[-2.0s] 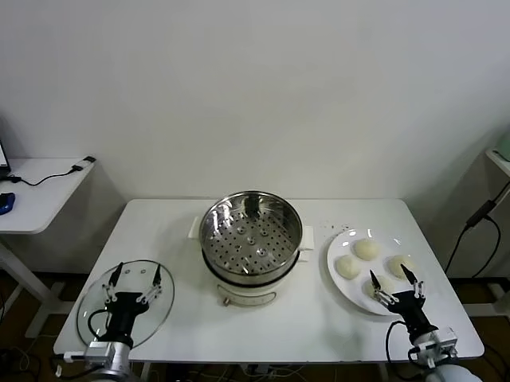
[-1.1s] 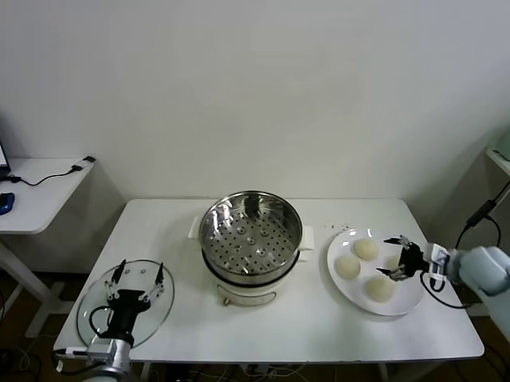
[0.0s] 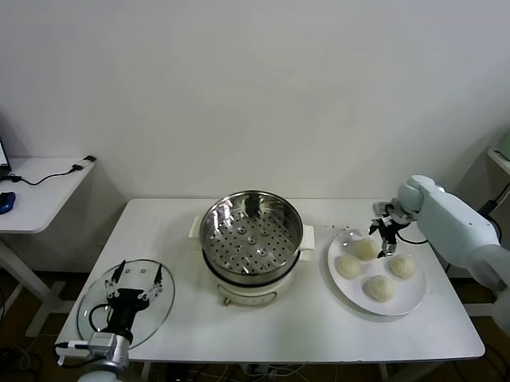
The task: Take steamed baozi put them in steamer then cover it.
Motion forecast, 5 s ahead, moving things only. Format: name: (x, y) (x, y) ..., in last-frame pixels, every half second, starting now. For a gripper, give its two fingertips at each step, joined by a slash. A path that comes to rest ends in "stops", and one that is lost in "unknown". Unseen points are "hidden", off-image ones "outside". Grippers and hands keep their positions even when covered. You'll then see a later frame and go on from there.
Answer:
white baozi: (367, 249) (365, 249) (340, 222) (315, 194) (288, 177) (255, 203) (255, 221) stops
robot's left gripper: (124, 259)/(159, 262) (121, 262)/(156, 265) (121, 263)/(156, 267) (123, 265)/(158, 269) (124, 267)/(159, 271) (125, 266)/(161, 271) (128, 268)/(164, 272) (129, 269)/(165, 273) (127, 265)/(163, 270) (125, 266)/(161, 270) (124, 270)/(160, 274)
robot's right gripper: (368, 238)/(376, 261) (364, 242)/(371, 262) (363, 233)/(371, 252) (323, 183)/(340, 199) (260, 177)/(284, 185) (243, 212)/(268, 212) (243, 224)/(271, 223) (250, 206)/(279, 210) (309, 186)/(329, 210) (350, 228)/(358, 255) (352, 252)/(358, 278)

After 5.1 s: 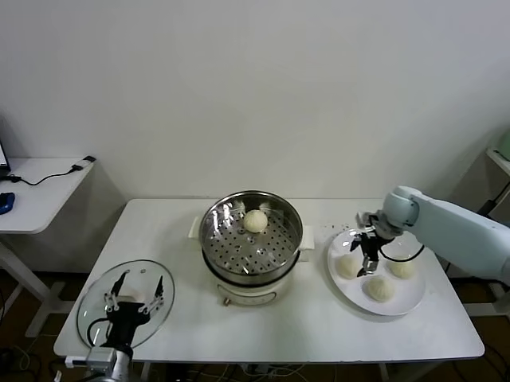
white baozi: (348, 267) (348, 266) (347, 254) (332, 209) (276, 189) (233, 217) (226, 243) stops
robot's right gripper: (352, 254)/(357, 279) (347, 258)/(351, 280) (349, 246)/(353, 265) (326, 188)/(329, 208) (263, 183)/(266, 205) (230, 219)/(233, 241) (227, 235)/(231, 260) (240, 217)/(245, 243) (303, 211)/(311, 239) (354, 246)/(364, 274) (372, 270)/(383, 298)

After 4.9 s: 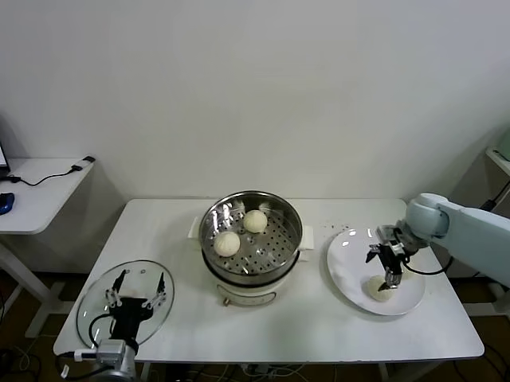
white baozi: (380, 288) (380, 288) (374, 276) (346, 231) (289, 223) (258, 244) (252, 262) stops
robot's left gripper: (124, 268)/(161, 270) (124, 271)/(161, 273) (125, 270)/(161, 273) (125, 272)/(162, 275) (125, 275)/(162, 278) (125, 277)/(162, 280) (125, 278)/(162, 281) (127, 278)/(163, 280) (128, 275)/(165, 279) (128, 277)/(165, 280) (127, 279)/(164, 283)
robot's right gripper: (369, 267)/(380, 295) (374, 276)/(384, 302) (369, 270)/(379, 291) (330, 206)/(350, 221) (266, 207)/(291, 212) (243, 256)/(270, 255) (236, 271)/(268, 269) (243, 242)/(275, 243) (301, 199)/(324, 221) (374, 222)/(385, 248) (402, 250)/(411, 276)

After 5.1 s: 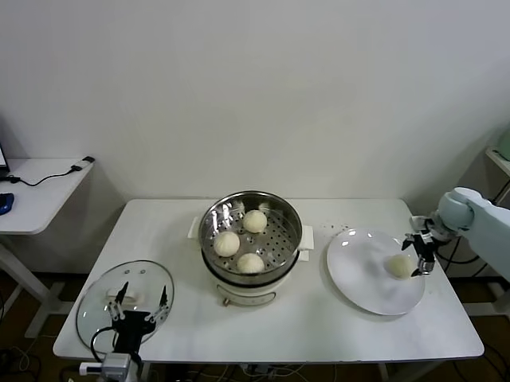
white baozi: (402, 267) (401, 266) (401, 265) (364, 225) (301, 194) (277, 219) (274, 237) stops
robot's left gripper: (127, 280)/(164, 283) (127, 281)/(163, 284) (126, 281)/(163, 284) (131, 275)/(168, 279) (140, 272)/(177, 276) (139, 273)/(175, 277) (137, 274)/(173, 278) (138, 272)/(174, 276) (136, 269)/(173, 274) (133, 262)/(170, 267) (125, 258)/(161, 269)
robot's right gripper: (403, 252)/(411, 277) (398, 255)/(405, 280) (398, 256)/(403, 276) (356, 207)/(358, 227) (299, 191)/(301, 212) (275, 217)/(278, 237) (275, 232)/(278, 252) (274, 224)/(279, 249) (270, 197)/(272, 224) (273, 173)/(261, 199) (313, 172)/(292, 190)

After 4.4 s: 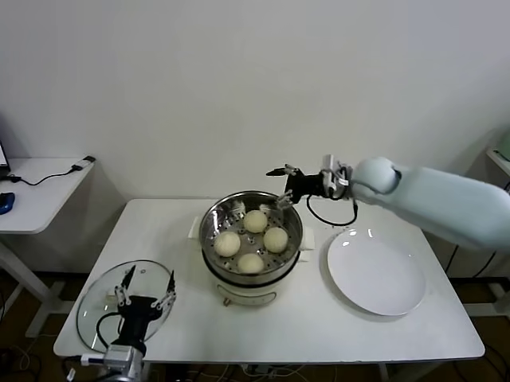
glass lid with white handle: (126, 306) (126, 306) (126, 306) (126, 306) (126, 306) (126, 306) (123, 300) (120, 294) (122, 284) (144, 261) (167, 238)
robot's left gripper: (134, 263)/(171, 268) (127, 259)/(164, 268) (130, 259)/(151, 279) (131, 275)/(135, 297) (120, 277)/(124, 298) (123, 266)/(129, 286) (126, 270)/(130, 282) (128, 272)/(128, 274) (121, 253)/(122, 255) (123, 221)/(124, 223) (171, 203)/(171, 205)
robot's right gripper: (268, 176)/(259, 204) (304, 170)/(283, 190) (346, 196)/(322, 207) (363, 223)/(338, 232) (361, 234)/(336, 242) (363, 240)/(338, 249) (361, 242)/(336, 251) (360, 242)/(335, 252) (363, 241)/(338, 251) stops

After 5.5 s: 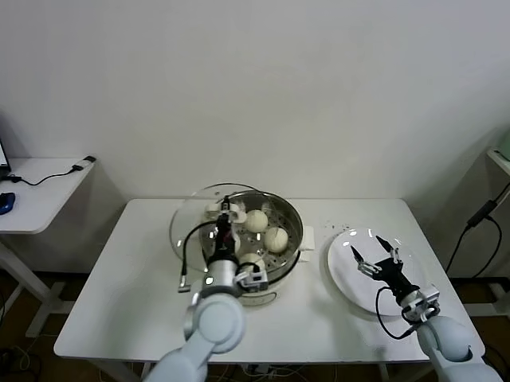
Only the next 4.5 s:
glass lid with white handle: (223, 230) (250, 230) stops
robot's left gripper: (224, 195)/(225, 198) (253, 196)/(253, 199) (253, 199)/(253, 201) (254, 200)/(254, 202) (255, 202)/(255, 204) (248, 199)/(249, 211) (236, 195)/(242, 219) (204, 203)/(221, 227) (141, 225)/(176, 240) (104, 262)/(141, 263)
robot's right gripper: (374, 239)/(349, 249) (381, 241)/(355, 250) (383, 241)/(357, 250) (384, 242)/(358, 251) (384, 242)/(359, 251) (385, 242)/(360, 251) (386, 243)/(360, 252) (386, 243)/(360, 252) (384, 243)/(357, 252) (388, 247)/(360, 254)

